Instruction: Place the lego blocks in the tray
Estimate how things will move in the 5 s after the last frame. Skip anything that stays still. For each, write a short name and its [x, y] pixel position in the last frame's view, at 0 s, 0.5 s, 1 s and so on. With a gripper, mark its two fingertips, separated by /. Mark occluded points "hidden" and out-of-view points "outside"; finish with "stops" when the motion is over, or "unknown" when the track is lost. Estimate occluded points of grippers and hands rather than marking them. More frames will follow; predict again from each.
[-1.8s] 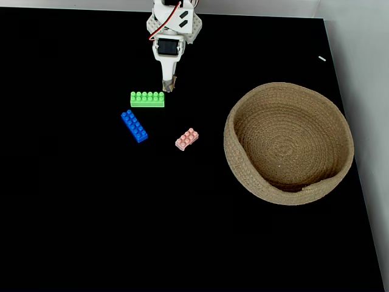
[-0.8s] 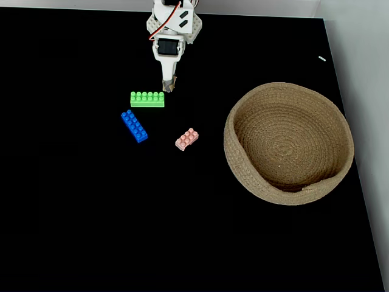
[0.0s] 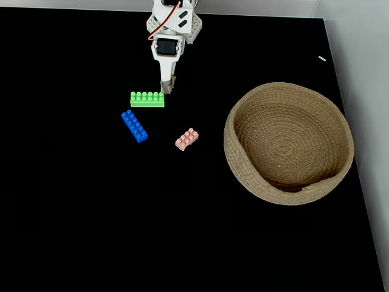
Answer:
green lego block: [147, 99] [147, 99] [147, 99] [148, 98] [168, 95] [224, 101] [265, 143] [276, 160] stops
white robot gripper: [166, 92]/[169, 88] [159, 89]/[165, 77] [151, 101]/[157, 83] [145, 108]/[150, 90] [165, 104]/[167, 92] [222, 110]/[223, 97] [252, 131]/[254, 112] [168, 131]/[201, 112] [128, 127]/[169, 107] [111, 125]/[152, 105] [115, 128]/[147, 110]

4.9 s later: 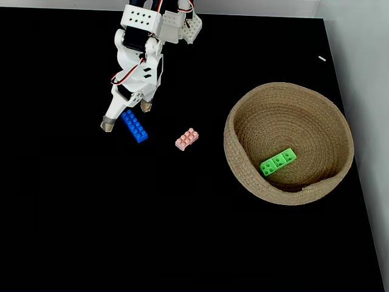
blue lego block: [134, 126] [149, 119] [190, 121] [233, 123] [262, 125] stops
pink lego block: [187, 139] [187, 139] [187, 139] [187, 139] [187, 139] [187, 139] [187, 139] [187, 139] [184, 135] [190, 121] [230, 106]
white robot gripper: [106, 130]/[146, 110] [137, 123]/[150, 110] [176, 121]/[188, 105] [216, 120]/[227, 99] [232, 122]/[241, 99] [201, 132]/[204, 111] [182, 142]/[179, 122] [185, 149]/[181, 128] [187, 145]/[182, 128] [194, 129]/[190, 118] [229, 115]/[231, 103]

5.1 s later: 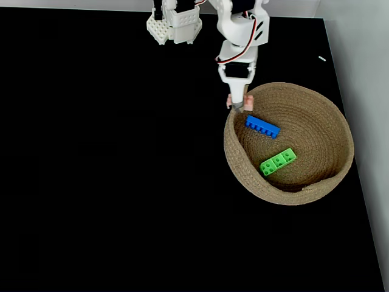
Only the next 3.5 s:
pink lego block: [240, 102] [268, 145] stops
white robot gripper: [238, 111]/[241, 99] [254, 134]/[260, 109] [224, 120]/[229, 104] [194, 106]/[197, 98] [177, 96]/[178, 93] [181, 94]/[182, 91] [186, 94]/[185, 91] [186, 94]/[186, 91]

